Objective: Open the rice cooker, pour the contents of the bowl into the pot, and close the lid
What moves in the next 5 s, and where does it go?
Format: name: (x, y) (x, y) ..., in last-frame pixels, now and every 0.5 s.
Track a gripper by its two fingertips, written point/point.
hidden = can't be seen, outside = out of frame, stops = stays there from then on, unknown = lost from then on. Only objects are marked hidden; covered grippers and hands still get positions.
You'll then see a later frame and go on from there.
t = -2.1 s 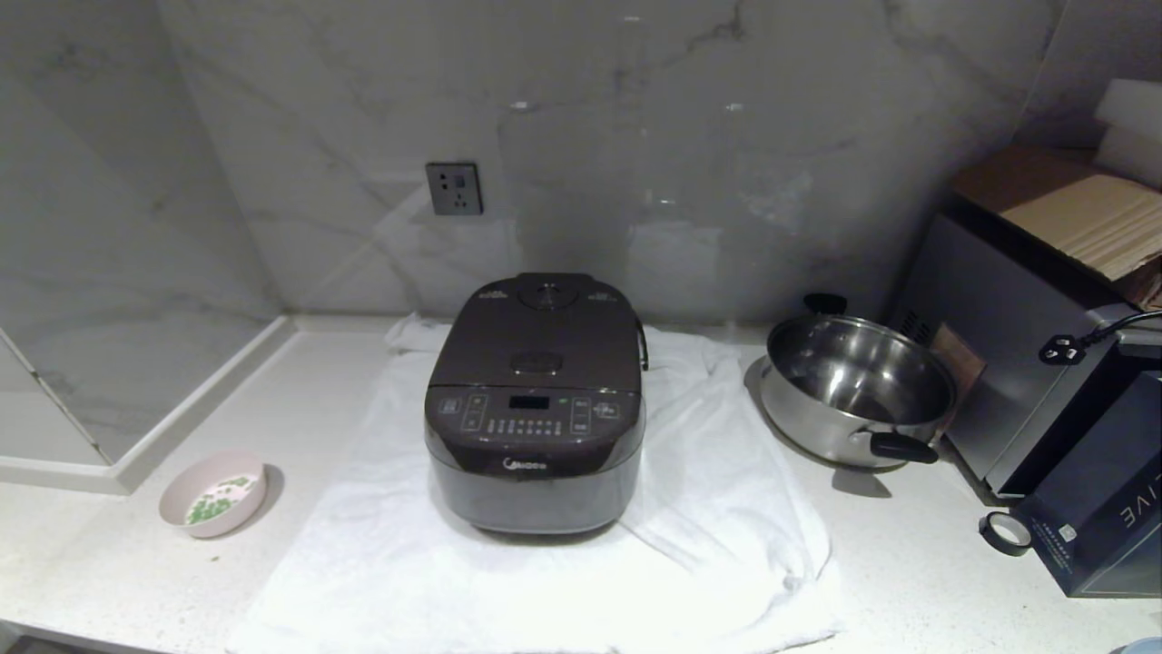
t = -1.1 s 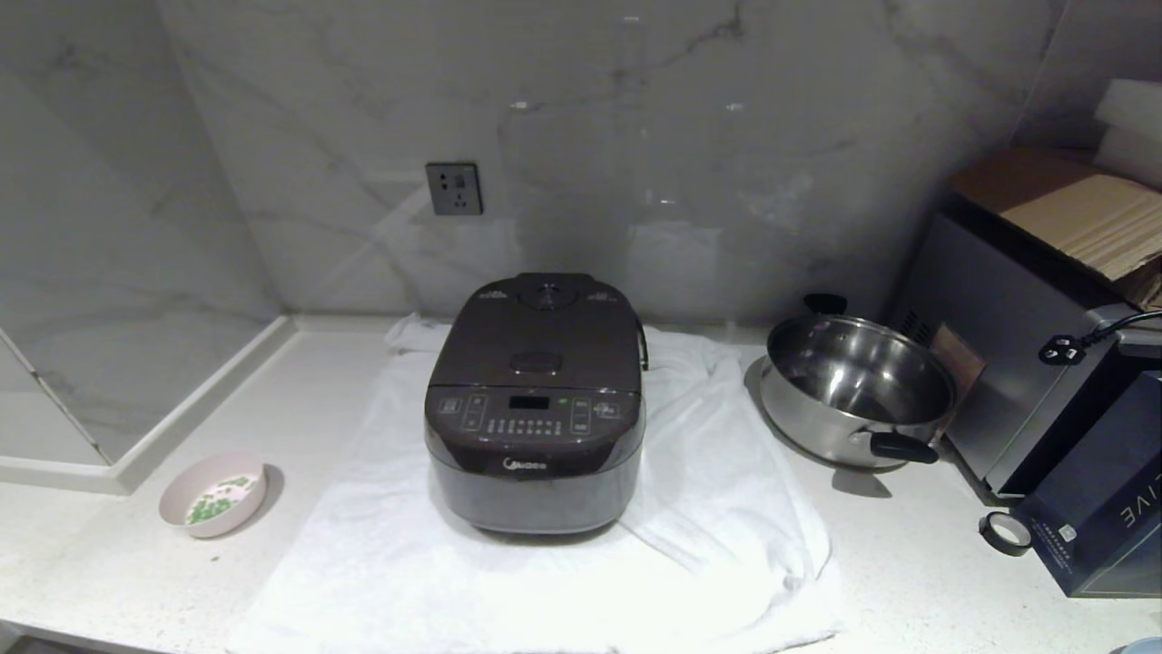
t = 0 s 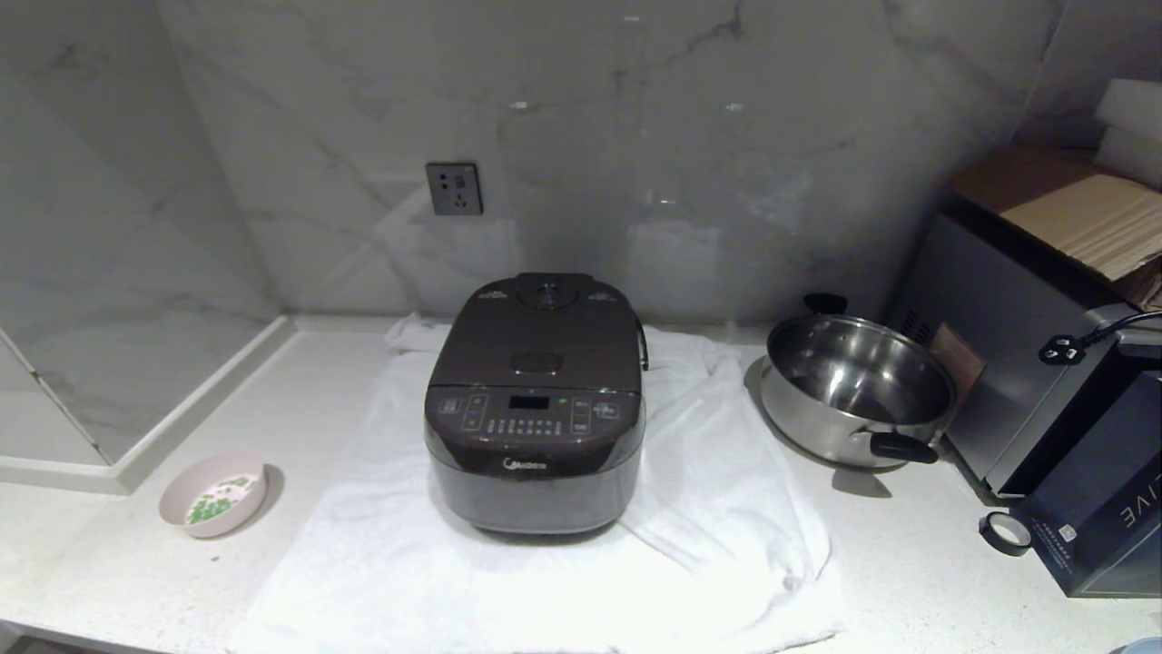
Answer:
robot's left gripper: outside outside outside outside outside outside (86, 401)/(90, 402) (418, 193)/(421, 193) (515, 254)/(518, 254) (529, 299)/(531, 300) (521, 351)/(523, 352)

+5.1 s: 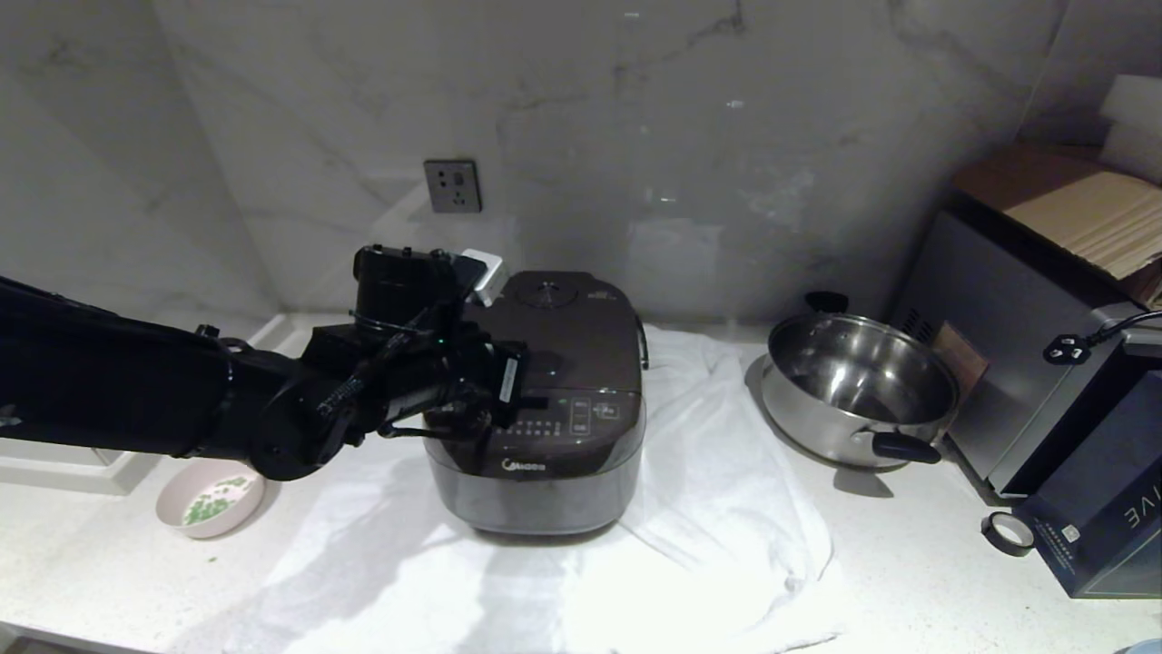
rice cooker lid: (539, 332) (539, 332) (539, 332) (539, 332) (540, 306) (540, 267) (541, 228) (541, 218) stops
robot's left gripper: (519, 352)/(521, 353) (529, 361)/(531, 362) (533, 372)/(536, 373) (535, 393)/(537, 395) (545, 332)/(548, 332) (478, 239)/(481, 239) (398, 226)/(401, 226) (312, 293)/(315, 293) (149, 384)/(153, 385) outside outside

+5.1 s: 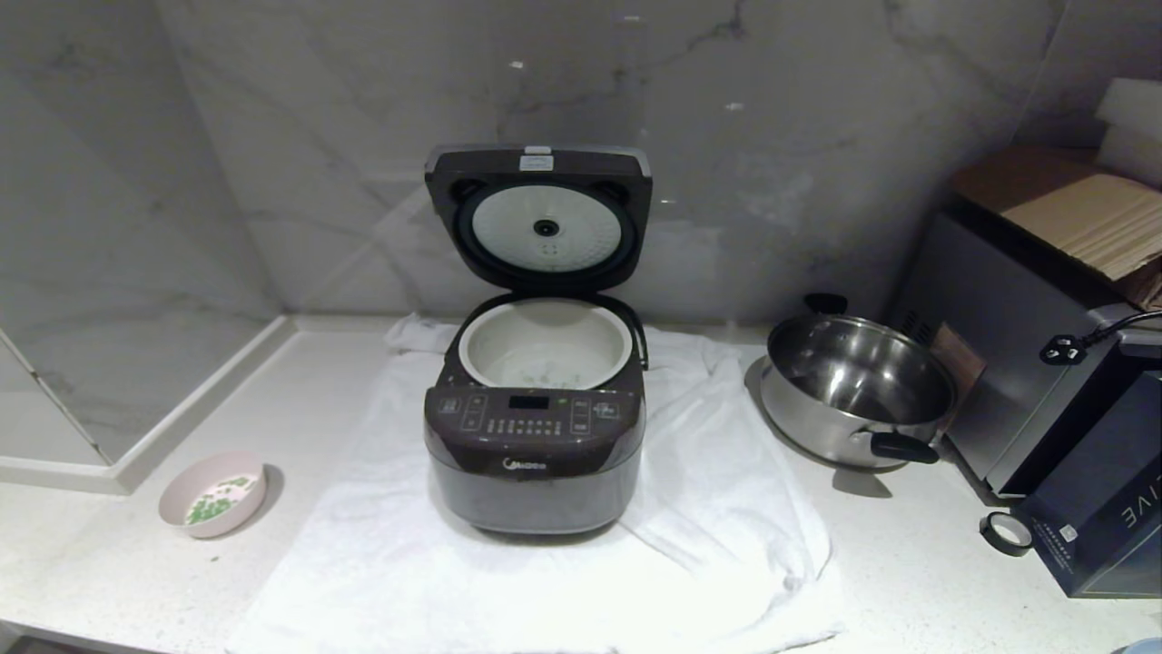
rice cooker lid: (541, 218) (541, 218) (541, 218) (541, 218) (541, 218) (541, 218) (537, 220) (569, 220) (601, 220) (630, 220) (728, 224)

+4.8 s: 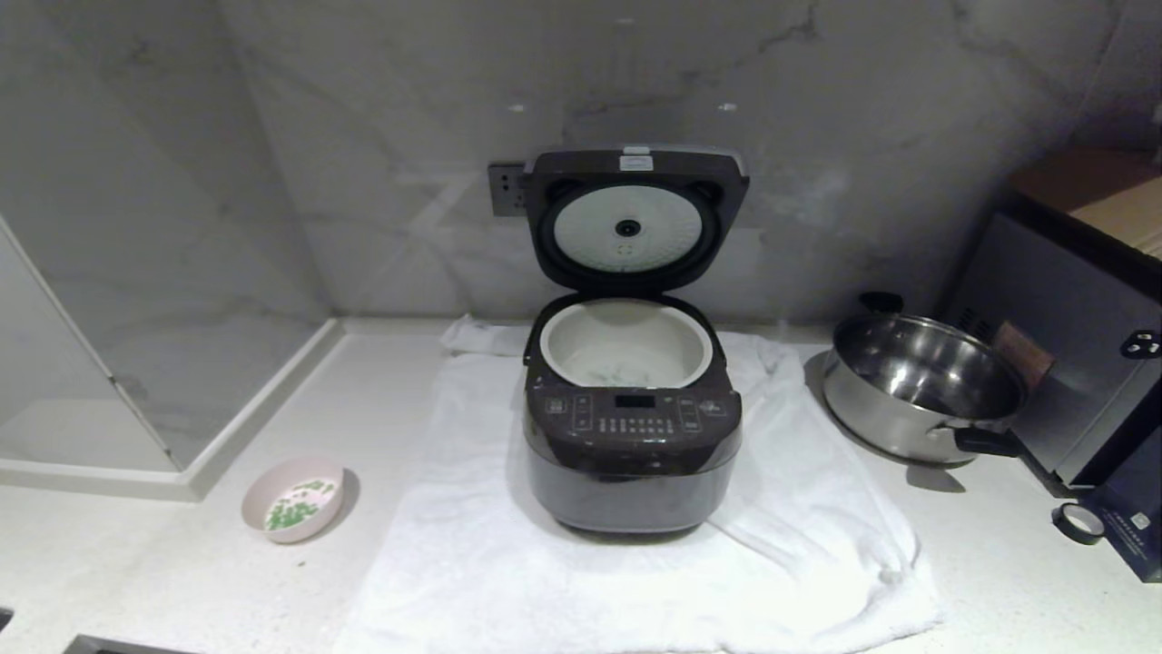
rice cooker lid: (632, 220) (873, 232) (1098, 273) hidden hidden hidden hidden hidden hidden hidden hidden
chrome faucet handle: hidden hidden (154, 400) (330, 346) (336, 346) (321, 368) (312, 380) stops
robot's left gripper: outside outside outside outside outside outside outside (18, 631)/(22, 631) (180, 430)/(184, 428) (259, 411)/(284, 394) (251, 415)/(307, 380)

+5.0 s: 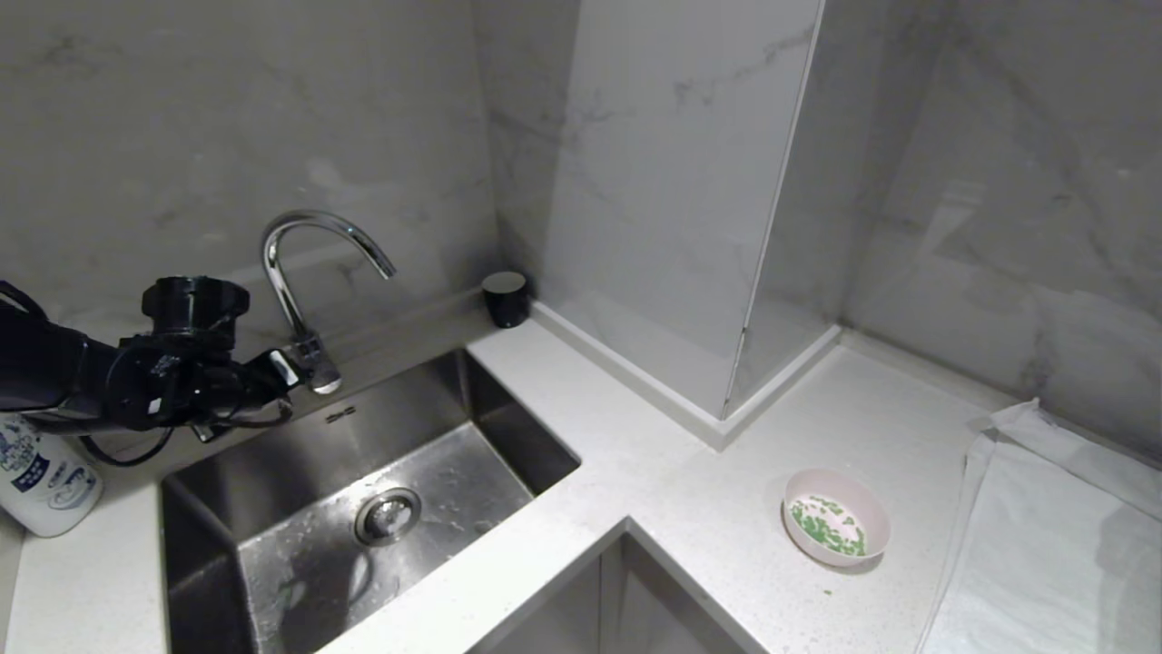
robot's left gripper: (251, 415)/(307, 380) (254, 400)/(315, 364) (249, 390)/(311, 352) (249, 392)/(311, 353) (253, 384)/(289, 361) (267, 374)/(273, 370) (269, 381)/(275, 378) (269, 384)/(276, 380) (256, 393)/(286, 376) (249, 402)/(302, 371) (248, 379)/(318, 341)

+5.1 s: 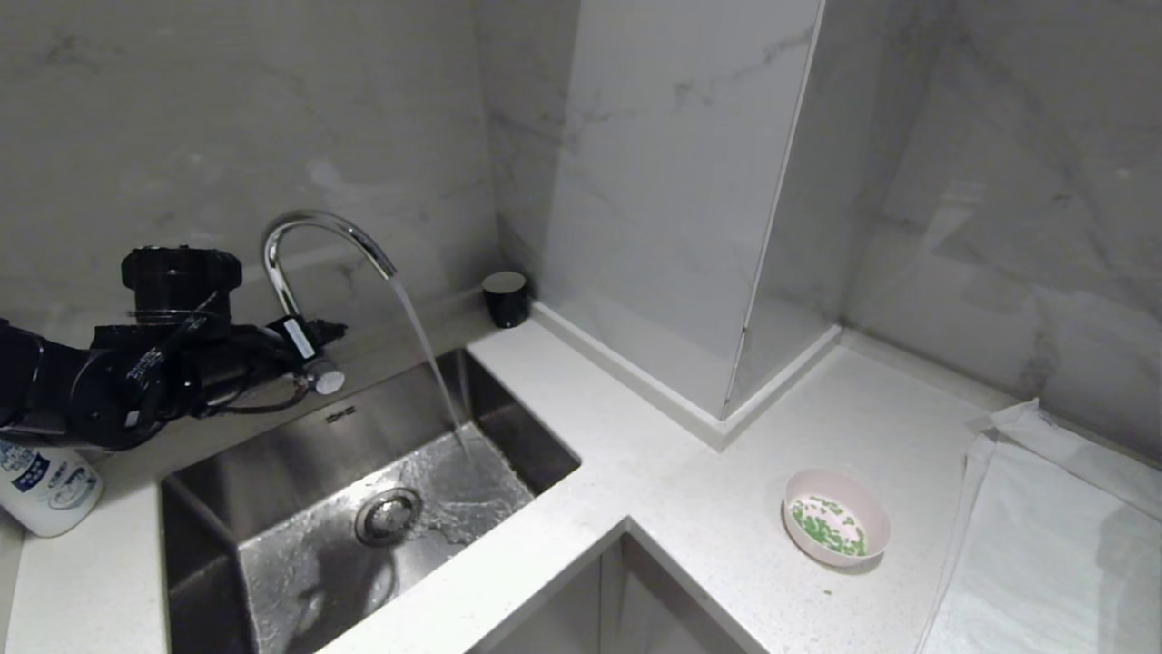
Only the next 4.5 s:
robot's left gripper: (267, 373)/(340, 336) (319, 430)/(402, 400) (372, 456)/(441, 450) (352, 448)/(355, 449) (41, 441)/(45, 442) outside outside outside outside outside
robot's right gripper: outside outside outside outside (981, 439)/(982, 439) (892, 518)/(894, 518) (832, 514)/(872, 513) (778, 516)/(839, 510) (764, 520)/(832, 513) (751, 516)/(820, 511)

